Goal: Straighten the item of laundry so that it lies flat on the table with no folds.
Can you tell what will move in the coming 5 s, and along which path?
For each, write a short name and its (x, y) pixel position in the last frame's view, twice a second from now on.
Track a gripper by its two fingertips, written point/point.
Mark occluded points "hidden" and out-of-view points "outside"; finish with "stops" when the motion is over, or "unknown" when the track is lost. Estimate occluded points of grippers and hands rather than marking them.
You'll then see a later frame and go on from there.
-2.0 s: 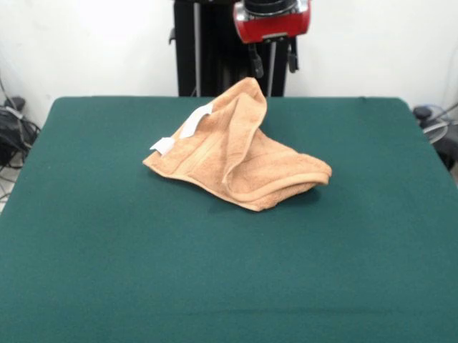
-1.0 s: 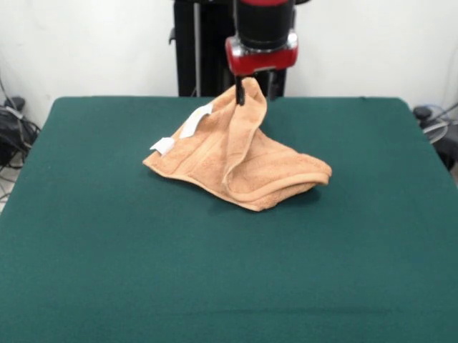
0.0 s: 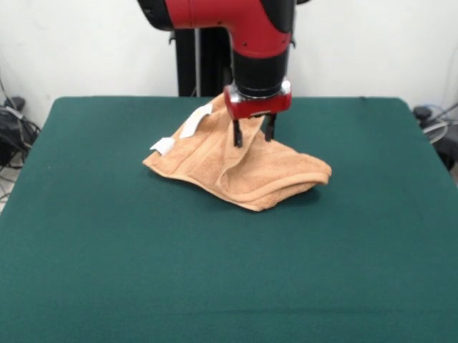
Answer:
gripper: (268, 140)/(246, 145) (269, 142)/(247, 147) (261, 152)/(261, 152) (262, 153)/(262, 153) (264, 143)/(259, 144) (270, 139)/(247, 143) (268, 147)/(245, 152) (257, 161)/(235, 165) (251, 164)/(237, 166) (244, 165)/(244, 165) (247, 163)/(247, 163)

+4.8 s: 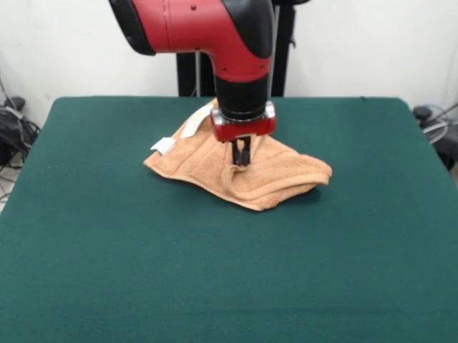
gripper: (245, 165)/(245, 165) (253, 152)/(253, 152) (252, 120)/(252, 120) (256, 115)/(230, 118) (241, 119)/(215, 121) (255, 130)/(231, 134) (278, 141)/(255, 145) (269, 160)/(246, 164) (261, 160)/(238, 164) (256, 159)/(233, 163) (257, 157)/(234, 161)

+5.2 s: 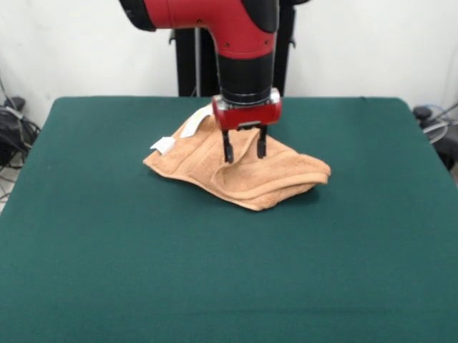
gripper: (261, 157)/(237, 161) (263, 158)/(240, 163) (268, 165)/(246, 170) (260, 160)/(238, 164) (241, 141)/(217, 141) (224, 141)/(199, 139) (218, 151)/(192, 146) (214, 149)/(191, 141) (219, 137)/(197, 130) (233, 120)/(212, 113) (244, 135)/(223, 129)

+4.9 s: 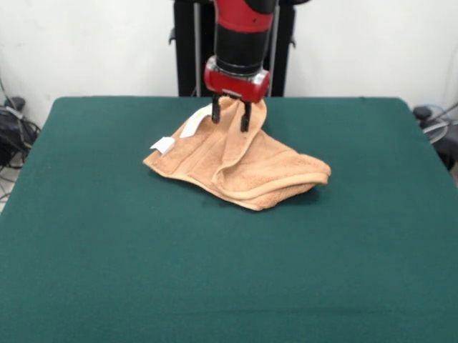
orange towel: (238, 154) (238, 154) (239, 154) (240, 154) (240, 153) (250, 149) (259, 145) (261, 144) (256, 138) (251, 136) (242, 91)
gripper: (242, 131)/(221, 125) (249, 148)/(228, 144) (256, 149)/(235, 146) (249, 148)/(248, 148) (250, 148)/(249, 148) (276, 125)/(276, 125) (298, 103)/(298, 103) (301, 100)/(300, 100) (290, 73)/(289, 73) (254, 62)/(254, 62) (256, 21)/(256, 21)

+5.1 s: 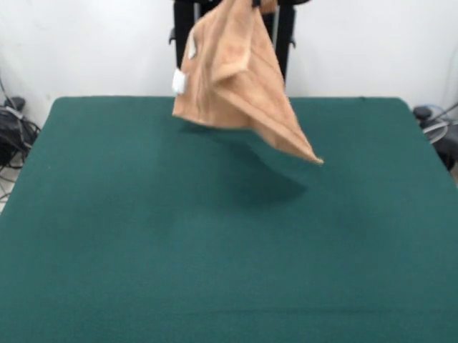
orange towel: (240, 80) (200, 77) (169, 76) (159, 84) (147, 110) (139, 122) (133, 134) (134, 161) (191, 163) (242, 166) (247, 170)
gripper: (252, 8)/(252, 8) outside outside outside (152, 1)/(151, 1) (138, 28)/(137, 28) (134, 42)/(133, 42) (154, 88)/(154, 88) (247, 106)/(247, 106) (287, 98)/(287, 98) (291, 101)/(291, 101)

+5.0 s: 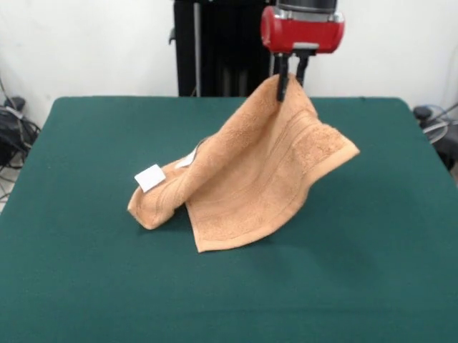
orange towel: (247, 170) (242, 183) (243, 189) (244, 189) (249, 188) (265, 186) (269, 187) stops
gripper: (291, 101)/(291, 101) (277, 118)/(277, 118) (270, 129)/(262, 129) (272, 129)/(247, 127) (277, 127)/(251, 125) (277, 83)/(250, 79) (252, 66)/(224, 62) (224, 107)/(196, 103) (214, 177)/(188, 175) (223, 192)/(198, 192) (212, 194)/(209, 194)

